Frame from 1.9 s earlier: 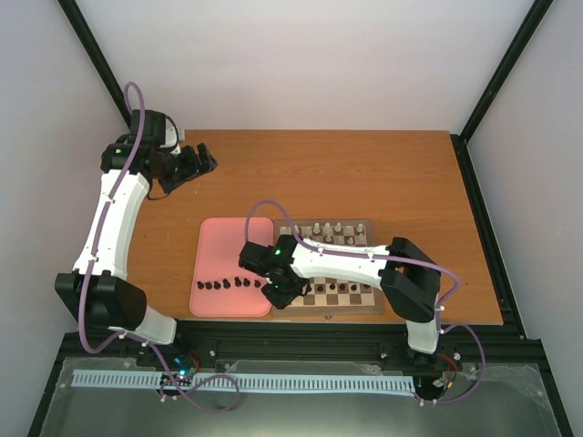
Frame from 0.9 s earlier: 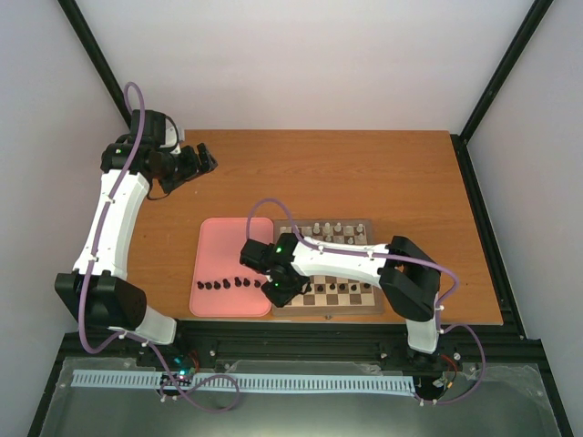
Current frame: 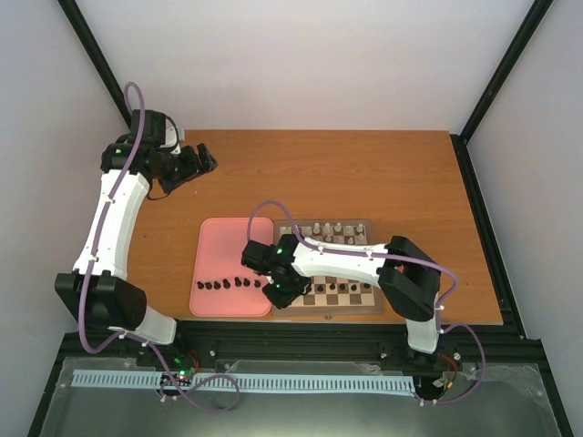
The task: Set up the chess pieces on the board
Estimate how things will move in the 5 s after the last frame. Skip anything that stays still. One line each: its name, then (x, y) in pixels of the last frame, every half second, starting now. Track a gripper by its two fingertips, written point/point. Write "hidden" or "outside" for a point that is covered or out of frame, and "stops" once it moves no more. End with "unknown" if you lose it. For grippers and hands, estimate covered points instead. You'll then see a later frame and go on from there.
robot's right gripper: (283, 302)/(288, 298) (284, 301)/(288, 297) (272, 291)/(280, 284) (254, 289)/(264, 280) (253, 288)/(262, 279) (254, 288)/(260, 282) (256, 286)/(259, 282) (257, 285)/(258, 284) (267, 262)/(268, 261) (295, 288)/(296, 287) (295, 295)/(296, 295)

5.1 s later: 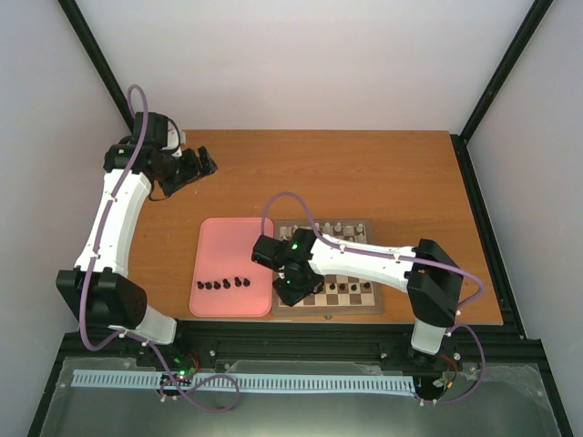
robot's right gripper: (295, 297)/(296, 296) (297, 301)/(298, 300) (298, 301)/(299, 300) (297, 302)/(300, 299) (297, 301)/(303, 296) (269, 281)/(282, 270) (247, 281)/(259, 271) (242, 286)/(252, 277) (242, 285)/(249, 279) (245, 281)/(246, 280) (257, 262)/(258, 261)

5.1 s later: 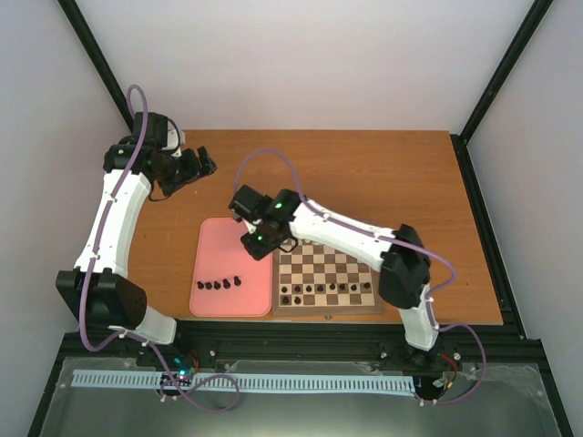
robot's right gripper: (257, 250)/(259, 249) (315, 270)/(316, 270) (328, 293)/(330, 292) (308, 296)/(310, 295) (306, 297)/(307, 296) (306, 297)/(308, 297) (307, 299)/(309, 297) (306, 300)/(311, 297) (307, 299)/(312, 296) (309, 302)/(314, 299) (305, 298)/(315, 292)

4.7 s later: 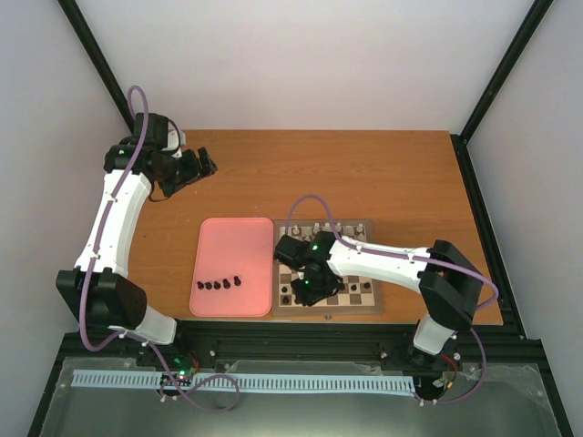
robot's right gripper: (308, 302)/(314, 298) (290, 285)/(304, 277) (242, 277)/(255, 266) (232, 284)/(244, 274) (233, 283)/(240, 276) (237, 283)/(239, 280) (249, 276)/(250, 274) (310, 279)/(313, 278) (322, 294)/(325, 293) (320, 299)/(322, 298) (319, 300)/(322, 299)

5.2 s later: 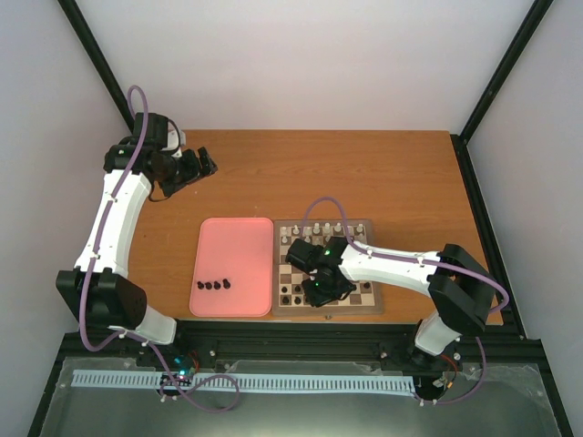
robot's right gripper: (319, 300)/(324, 298) (316, 293)/(330, 288) (256, 265)/(273, 255) (218, 286)/(232, 272) (222, 291)/(233, 280) (223, 286)/(228, 280) (228, 283)/(229, 282) (276, 260)/(278, 259) (332, 291)/(334, 290) (333, 297)/(335, 297) (331, 299)/(333, 298)

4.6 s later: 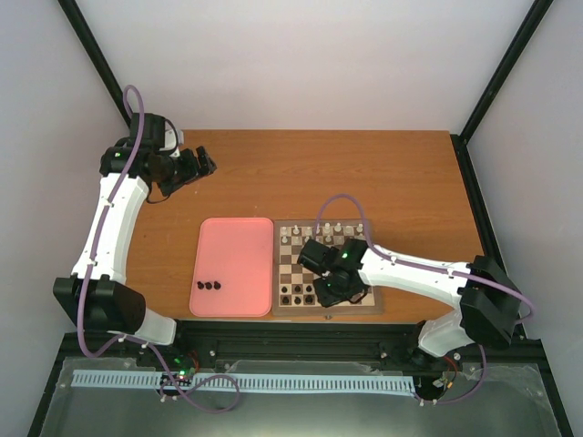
robot's right gripper: (331, 297)/(333, 296) (332, 299)/(334, 298) (330, 299)/(335, 297) (323, 290)/(334, 286) (265, 260)/(282, 251) (212, 279)/(224, 267) (214, 290)/(224, 279) (213, 287)/(219, 281) (218, 286)/(218, 285) (261, 250)/(262, 249) (347, 283)/(348, 282)

